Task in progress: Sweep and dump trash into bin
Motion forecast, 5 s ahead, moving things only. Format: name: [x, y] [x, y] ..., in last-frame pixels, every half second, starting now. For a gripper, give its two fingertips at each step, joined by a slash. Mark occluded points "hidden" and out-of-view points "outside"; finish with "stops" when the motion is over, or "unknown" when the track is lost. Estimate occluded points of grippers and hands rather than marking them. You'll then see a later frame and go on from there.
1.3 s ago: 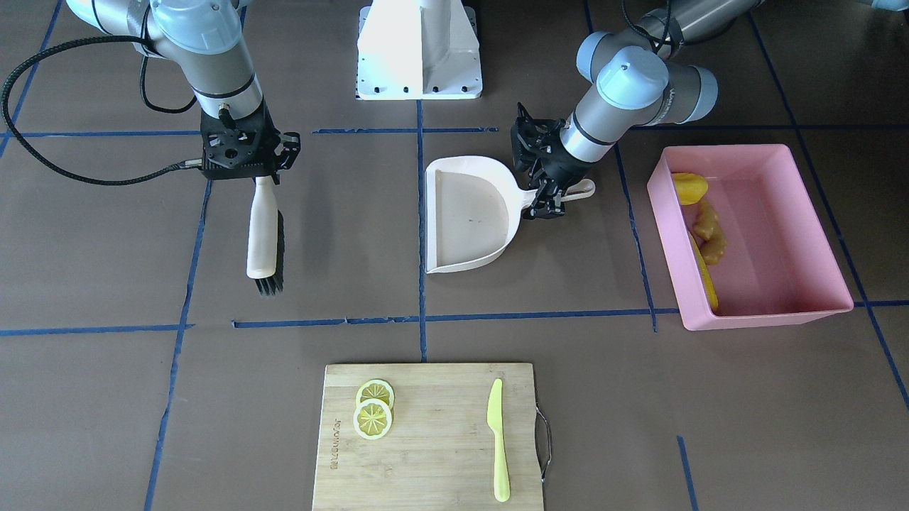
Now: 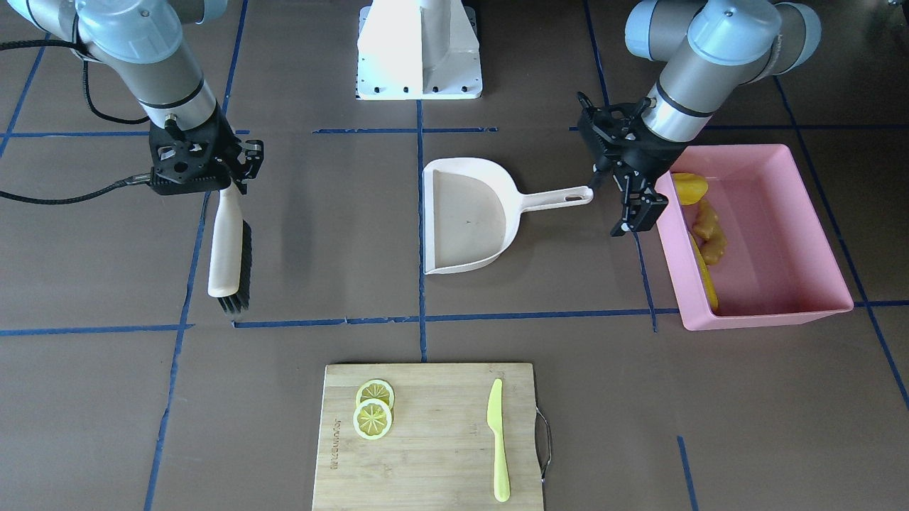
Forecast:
white brush with black bristles: [229, 238] [170, 245] [121, 245] [74, 244] [43, 226] [21, 212] [25, 212] stops
robot's left gripper: [613, 237]/[592, 192] [728, 241]/[689, 200] [902, 233]/[839, 207] outside outside outside outside outside outside stops
robot's right gripper: [246, 190]/[230, 192] [188, 200]/[171, 202] [128, 204]/[110, 207] [93, 201]/[75, 203] [63, 184]/[45, 186] [43, 177]/[27, 178] [50, 185]/[36, 185] [63, 182]/[47, 183] [77, 174]/[29, 177] outside outside

